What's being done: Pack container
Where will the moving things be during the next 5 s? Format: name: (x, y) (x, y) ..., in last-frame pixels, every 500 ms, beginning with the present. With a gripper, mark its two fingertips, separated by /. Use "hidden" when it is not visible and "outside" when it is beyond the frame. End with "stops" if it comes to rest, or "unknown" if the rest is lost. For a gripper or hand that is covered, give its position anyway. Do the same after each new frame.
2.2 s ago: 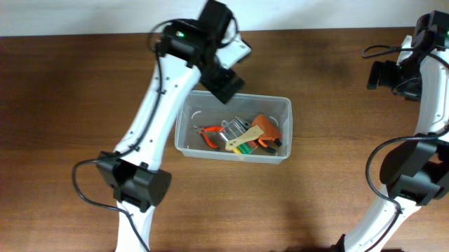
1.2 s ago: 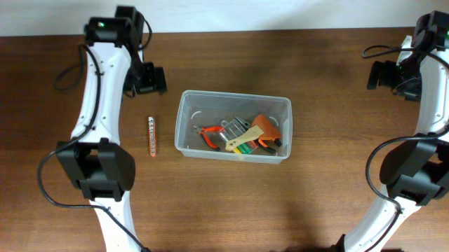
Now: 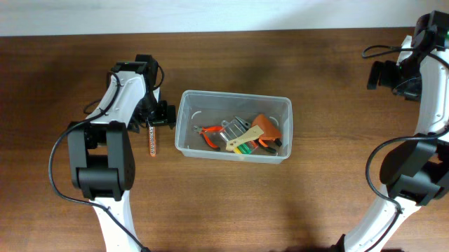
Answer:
robot's left gripper: (139, 130)/(170, 127) (134, 138)/(165, 134) (135, 132)/(165, 129) (135, 137)/(165, 133) (136, 139)/(166, 135) (136, 135)/(165, 132) (135, 137)/(164, 133) (135, 137)/(164, 133) (137, 137)/(161, 134) (142, 137)/(153, 136) (145, 137)/(150, 137)

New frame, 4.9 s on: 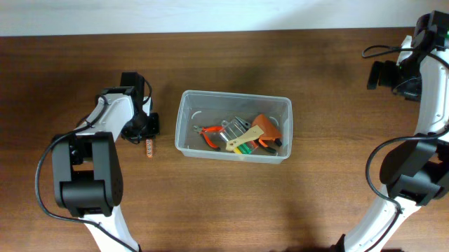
orange socket rail: (149, 137) (149, 138) (145, 119) (169, 104) (205, 99) (223, 110) (222, 118) (218, 119) stops
robot's left gripper: (145, 137)/(151, 136) (147, 138)/(151, 138) (143, 118)/(145, 117) (163, 102)/(165, 102) (214, 97)/(216, 97) (223, 106)/(226, 108) (225, 114)/(227, 115) (224, 115)/(225, 116) (222, 120)/(224, 122) (220, 117)/(227, 124) (224, 71)/(243, 91)

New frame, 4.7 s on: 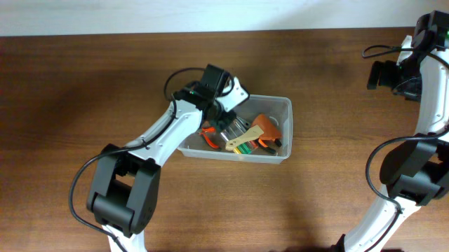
robot's left gripper: (222, 110)/(229, 118) (209, 49)/(236, 75) (112, 50)/(158, 64) (83, 138)/(136, 143) (80, 211)/(133, 211) (84, 223)/(135, 223) (76, 188)/(131, 190) (93, 178)/(145, 189) (110, 166)/(153, 177) (100, 154)/(144, 159) (102, 159)/(143, 160)

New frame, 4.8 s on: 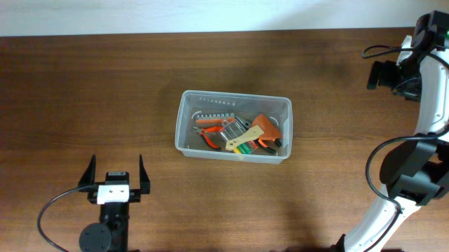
robot's right gripper: (369, 87)/(404, 97) (369, 88)/(404, 97) (369, 88)/(404, 97) (369, 88)/(404, 97) (373, 82)/(408, 90) (372, 34)/(413, 39) (359, 13)/(416, 12) (355, 78)/(409, 78) (341, 136)/(388, 136) (337, 148)/(381, 146) (326, 150)/(368, 146)

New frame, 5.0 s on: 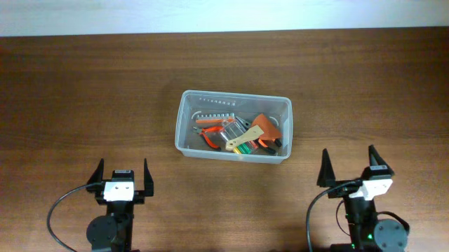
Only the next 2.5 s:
robot's right gripper: (325, 150)/(367, 146) (317, 154)/(355, 151) (314, 156)/(351, 153) stops

